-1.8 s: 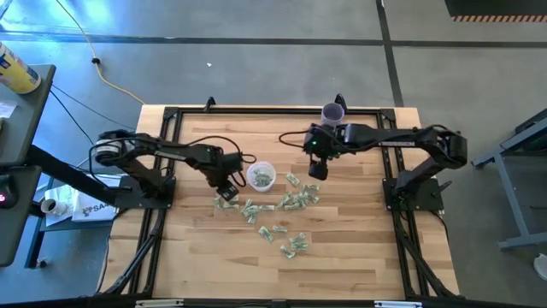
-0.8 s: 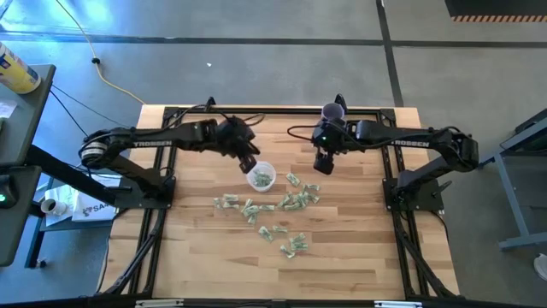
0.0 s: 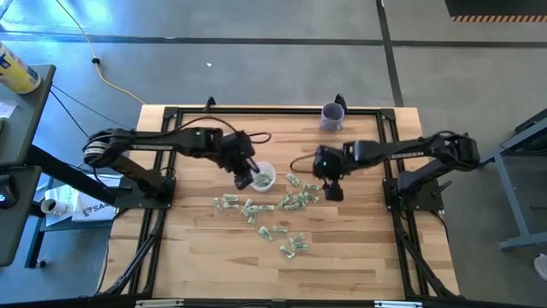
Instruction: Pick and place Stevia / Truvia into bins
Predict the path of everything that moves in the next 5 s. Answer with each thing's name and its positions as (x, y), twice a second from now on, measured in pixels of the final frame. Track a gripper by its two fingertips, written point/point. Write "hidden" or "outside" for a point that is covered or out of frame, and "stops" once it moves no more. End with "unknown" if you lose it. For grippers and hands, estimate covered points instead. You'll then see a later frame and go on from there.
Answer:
green sweetener packet: (311, 187) hidden hidden hidden hidden (264, 178) stops
green sweetener packet: (218, 203) (218, 203) (218, 203) (218, 203) hidden hidden hidden hidden (209, 181) hidden hidden
robot's left gripper: (246, 166)/(251, 176) (221, 162)/(225, 169) (210, 171)/(213, 175) (213, 186)/(215, 189) (211, 194)/(216, 198) (212, 206)/(224, 207) (216, 201)/(218, 201) (227, 176)/(227, 176) (210, 176)/(219, 178) (205, 181)/(216, 181) (213, 173)/(213, 173)
robot's right gripper: (320, 189)/(319, 176) (311, 193)/(313, 182) (309, 178)/(309, 178) (265, 173)/(265, 173) (272, 172)/(273, 158) (287, 161)/(290, 145) (289, 152)/(292, 136) (298, 134)/(305, 118) (315, 130)/(326, 116) (315, 145)/(324, 132) (309, 149)/(318, 135)

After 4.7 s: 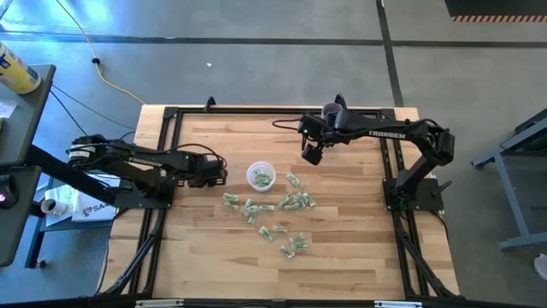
green sweetener packet: (293, 180) (293, 180) (293, 180) (293, 180) hidden hidden hidden hidden (262, 178) (262, 178) hidden
robot's left gripper: (205, 182)/(212, 182) (228, 167)/(229, 168) (263, 177)/(265, 179) (224, 157)/(232, 165) (202, 163)/(210, 167) (198, 164)/(205, 168) (201, 176)/(207, 180) (219, 190)/(223, 195) (231, 192)/(233, 202) (239, 190)/(239, 191) (261, 173)/(261, 174)
robot's right gripper: (312, 148)/(321, 133) (309, 143)/(318, 128) (314, 141)/(324, 127) (303, 172)/(310, 158) (289, 185)/(295, 171) (293, 176)/(294, 174) (269, 162)/(269, 162) (263, 176)/(265, 169) (290, 171)/(293, 157) (310, 163)/(317, 150) (316, 165)/(322, 152)

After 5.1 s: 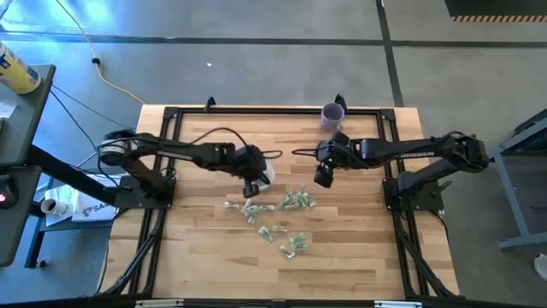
green sweetener packet: (231, 205) (231, 205) hidden (229, 202) (238, 193) (253, 179) (259, 178) stops
green sweetener packet: (309, 200) (309, 200) (309, 200) (309, 200) (309, 200) (309, 200) (309, 200) (307, 200) (305, 199) (298, 196) (273, 184)
robot's left gripper: (262, 176)/(262, 177) (245, 169)/(249, 180) (237, 203)/(237, 214) (232, 204)/(232, 207) (240, 189)/(240, 189) (253, 168)/(253, 168) (255, 165)/(257, 175) (240, 160)/(243, 168) (235, 162)/(236, 167) (221, 165)/(222, 170) (225, 187)/(226, 191)
robot's right gripper: (314, 167)/(320, 154) (308, 187)/(306, 173) (308, 189)/(307, 175) (308, 189)/(308, 175) (307, 183)/(307, 169) (308, 181)/(308, 167) (311, 193)/(309, 179) (308, 204)/(311, 191) (310, 206)/(315, 195) (310, 190)/(311, 189) (266, 171)/(266, 170)

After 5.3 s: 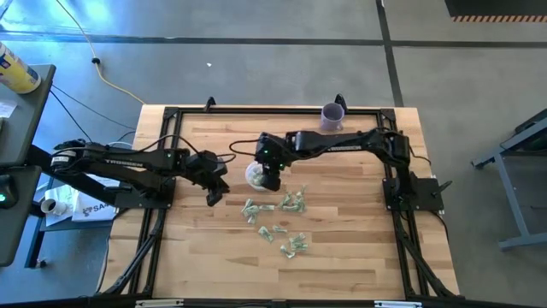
green sweetener packet: (247, 205) (247, 205) (247, 205) (247, 205) hidden hidden hidden hidden hidden hidden (238, 212)
robot's left gripper: (229, 188)/(230, 192) (231, 186)/(232, 190) (232, 182)/(234, 185) (232, 188)/(234, 193) (241, 193)/(249, 201) (248, 202)/(255, 208) (247, 207)/(249, 208) (247, 208)/(247, 208) (234, 203)/(245, 211) (242, 201)/(250, 205) (241, 206)/(246, 208)
robot's right gripper: (263, 174)/(264, 167) (257, 178)/(257, 175) (263, 177)/(263, 176) (268, 168)/(269, 161) (309, 184)/(314, 172) (318, 178)/(324, 166) (317, 177)/(323, 165) (317, 176)/(322, 163) (316, 173)/(322, 161) stops

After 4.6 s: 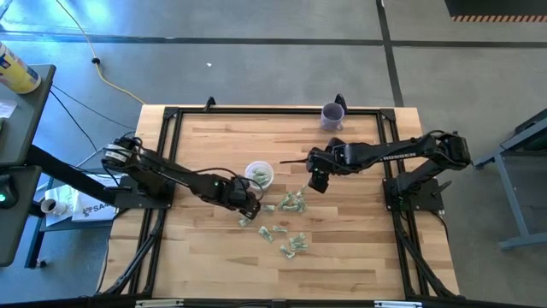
green sweetener packet: hidden (238, 212) (229, 200) (247, 184) (256, 178) stops
robot's left gripper: (242, 202)/(250, 206) (240, 205)/(242, 207) (234, 190)/(234, 190) (262, 167)/(263, 168) (260, 175)/(264, 179) (246, 210)/(249, 216) (252, 213)/(255, 216) (251, 213)/(251, 213) (255, 198)/(255, 198) (253, 201)/(258, 208) (255, 209)/(259, 218)
robot's right gripper: (315, 171)/(321, 159) (315, 171)/(322, 159) (316, 170)/(322, 158) (317, 172)/(322, 159) (317, 174)/(321, 161) (316, 180)/(318, 167) stops

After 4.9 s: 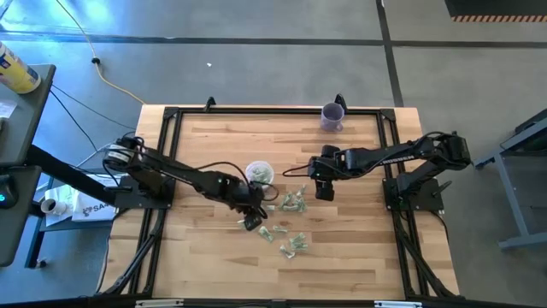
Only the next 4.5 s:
robot's left gripper: (255, 207)/(260, 217) (254, 220)/(256, 226) (254, 218)/(254, 218) (259, 178)/(259, 178) (257, 169)/(261, 177) (260, 175)/(262, 179) (246, 172)/(248, 177) (236, 212)/(239, 223) (241, 218)/(244, 230) (237, 217)/(240, 228)

